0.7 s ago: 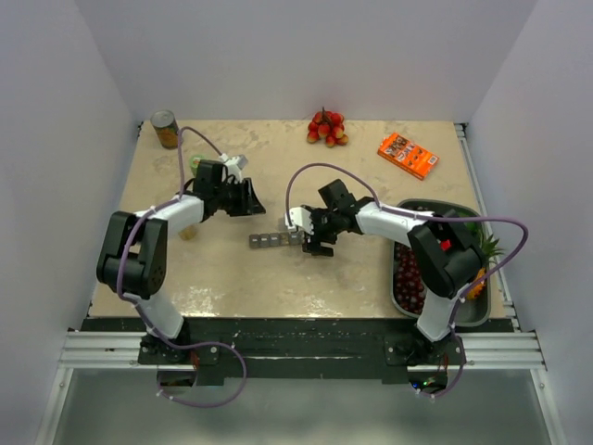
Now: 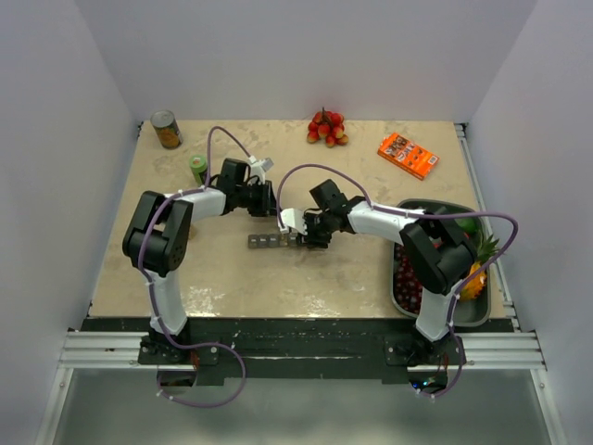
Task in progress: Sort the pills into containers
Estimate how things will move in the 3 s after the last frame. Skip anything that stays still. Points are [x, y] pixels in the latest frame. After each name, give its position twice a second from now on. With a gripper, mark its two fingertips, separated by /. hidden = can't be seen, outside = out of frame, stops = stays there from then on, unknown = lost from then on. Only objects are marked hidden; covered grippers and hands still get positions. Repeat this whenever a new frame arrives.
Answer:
robot's left gripper: [282, 214]/[284, 214] [285, 224]/[285, 224] [282, 241]/[282, 241] [283, 223]/[283, 223] [282, 235]/[282, 235] [276, 221]/[279, 221] [226, 177]/[255, 187]
robot's right gripper: [309, 246]/[307, 233] [308, 246]/[307, 233] [307, 244]/[306, 231] [307, 244]/[307, 231] [307, 243]/[306, 230] [307, 249]/[306, 224] [329, 209]/[342, 177]

